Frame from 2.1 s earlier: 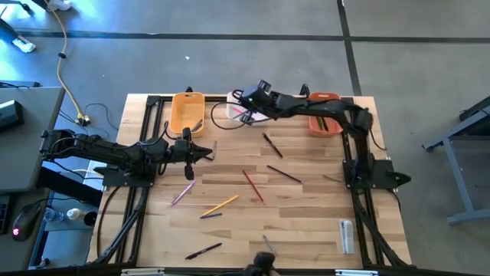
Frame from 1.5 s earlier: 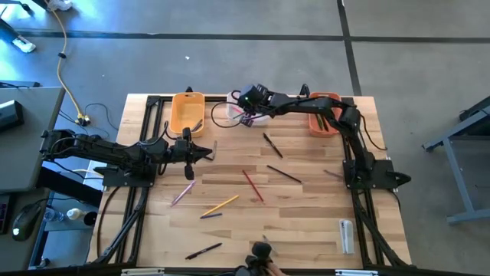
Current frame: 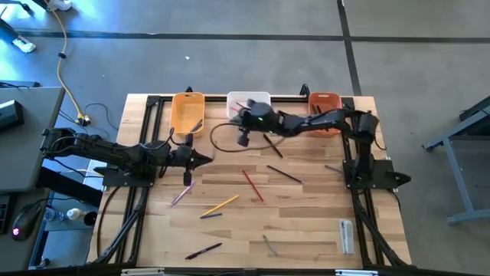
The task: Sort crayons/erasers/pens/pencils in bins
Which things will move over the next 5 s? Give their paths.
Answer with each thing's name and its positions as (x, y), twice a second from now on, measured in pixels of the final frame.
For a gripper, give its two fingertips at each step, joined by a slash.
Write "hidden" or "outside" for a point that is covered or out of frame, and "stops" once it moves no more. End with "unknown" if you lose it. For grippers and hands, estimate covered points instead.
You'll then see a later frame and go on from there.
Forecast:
robot's left gripper: (212, 161)/(212, 161) (211, 176)/(211, 176) (202, 212)/(202, 212) (196, 238)/(195, 245) (192, 243)/(192, 253) (191, 241)/(191, 249) (191, 250)/(191, 259) (193, 245)/(193, 258) (190, 238)/(189, 244) (195, 238)/(194, 243) (200, 241)/(199, 242)
robot's right gripper: (231, 122)/(231, 122) (258, 147)/(258, 147) (268, 167)/(268, 167) (270, 174)/(270, 174) stops

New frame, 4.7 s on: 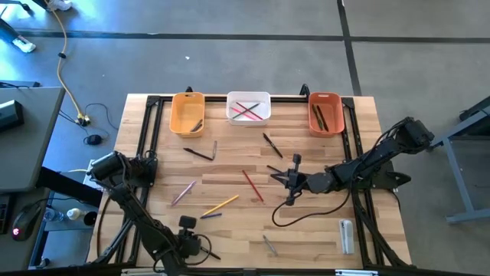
black pen: (204, 249) (210, 242) (213, 237) (214, 233) (215, 231) (216, 231) (218, 231) (222, 231) (228, 226) (232, 222) (231, 222)
robot's left gripper: (198, 239)/(197, 244) (201, 240)/(201, 241) (203, 234)/(203, 234) (207, 232)/(206, 234) (208, 225)/(207, 231) (207, 229)/(207, 230) (209, 229)/(209, 229) (213, 230)/(213, 230) (222, 226)/(222, 226) (217, 225)/(217, 226) (210, 218)/(210, 225)
robot's right gripper: (271, 176)/(271, 176) (271, 176)/(271, 176) (271, 176)/(271, 176) (271, 176)/(271, 176) (271, 176)/(271, 176) (270, 184)/(270, 184) (263, 202)/(263, 194) (243, 227)/(242, 216) (245, 230)/(244, 220) (245, 222)/(245, 221) (246, 221)/(246, 221)

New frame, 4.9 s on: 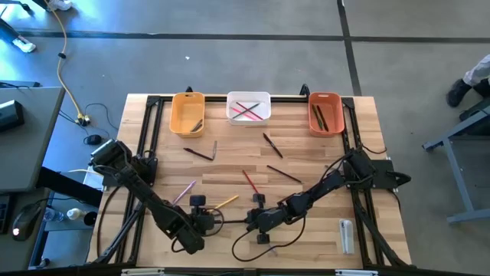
black pen: (231, 222) (231, 222) (232, 221) (236, 217) (239, 214) (240, 215) (243, 209) (251, 196) (262, 169) (286, 135) (306, 117)
robot's left gripper: (210, 217)/(210, 224) (213, 221)/(212, 224) (213, 222)/(213, 222) (218, 219)/(218, 219) (224, 215)/(224, 215) (226, 216)/(226, 216) (224, 212)/(224, 216) (218, 201)/(218, 208) (221, 188)/(221, 191) (228, 165)/(228, 165) (230, 153)/(230, 153)
robot's right gripper: (246, 221)/(246, 221) (246, 221)/(246, 221) (246, 222)/(246, 221) (249, 222)/(248, 211) (250, 218)/(250, 211) (250, 216)/(250, 212) (250, 215)/(250, 214) (256, 205)/(256, 204) (266, 171)/(266, 170) (288, 134)/(288, 134) (320, 117)/(321, 117)

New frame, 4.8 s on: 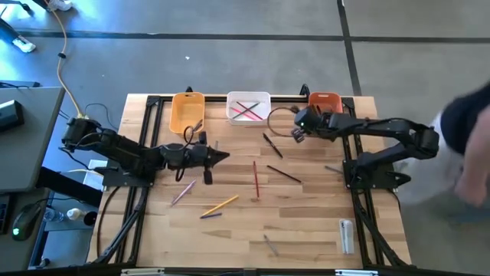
black pen: (306, 117) hidden hidden hidden hidden (327, 119) stops
gray-green crayon: (270, 245) (270, 245) (270, 245) (270, 245) (270, 245) (270, 245) hidden hidden hidden (270, 238) (262, 218)
robot's left gripper: (230, 155)/(230, 155) (230, 154)/(230, 154) (230, 154)/(230, 154) (230, 156)/(230, 156) (232, 164)/(232, 164) stops
robot's right gripper: (306, 123)/(307, 122) (327, 118)/(328, 118) (325, 120)/(330, 119) (315, 128)/(315, 128) (296, 166)/(296, 165) (287, 213)/(287, 213) (276, 244)/(279, 238) (276, 251)/(280, 244) (282, 244)/(284, 240) (280, 241)/(280, 240) (272, 220)/(272, 219)

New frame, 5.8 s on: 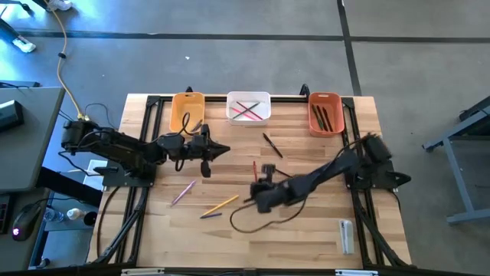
gray-green crayon: (251, 198) (255, 168) (251, 170) (248, 171) (247, 172) (238, 159) (217, 126) hidden hidden hidden hidden
robot's left gripper: (230, 148)/(230, 148) (229, 156)/(229, 158) (238, 166)/(237, 175) (246, 165)/(246, 173) (246, 168)/(246, 169) (245, 162)/(245, 163) (217, 123)/(217, 123) (198, 101)/(198, 101) (196, 107)/(196, 107) (195, 105)/(198, 107) (207, 113)/(207, 113)
robot's right gripper: (254, 184)/(254, 183) (255, 170)/(255, 170) (248, 172)/(248, 172) (249, 175)/(249, 174) (248, 175)/(248, 175) (248, 177)/(249, 169) (251, 169)/(254, 161) (253, 166)/(253, 164) stops

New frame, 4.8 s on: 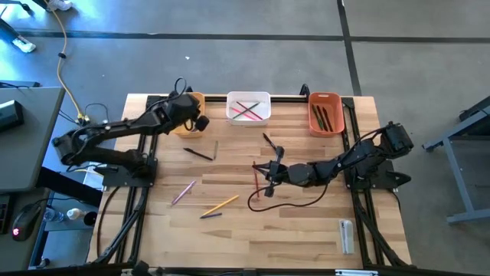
robot's left gripper: (198, 104)/(200, 105) (215, 151)/(215, 152) (207, 192)/(207, 193) (200, 206)/(199, 211) (216, 206)/(216, 212) (215, 204)/(215, 209) (208, 203)/(208, 207) (206, 207)/(206, 207) (212, 209)/(212, 209) (216, 209)/(216, 209) (218, 208)/(218, 208)
robot's right gripper: (253, 166)/(253, 166) (255, 168)/(255, 168) (256, 169)/(256, 169) (256, 169)/(256, 169) (256, 170)/(256, 170) (257, 170)/(257, 170) (257, 170)/(257, 170) (255, 180)/(255, 180) (250, 206)/(250, 197) (246, 212)/(246, 203) (246, 213)/(246, 204)

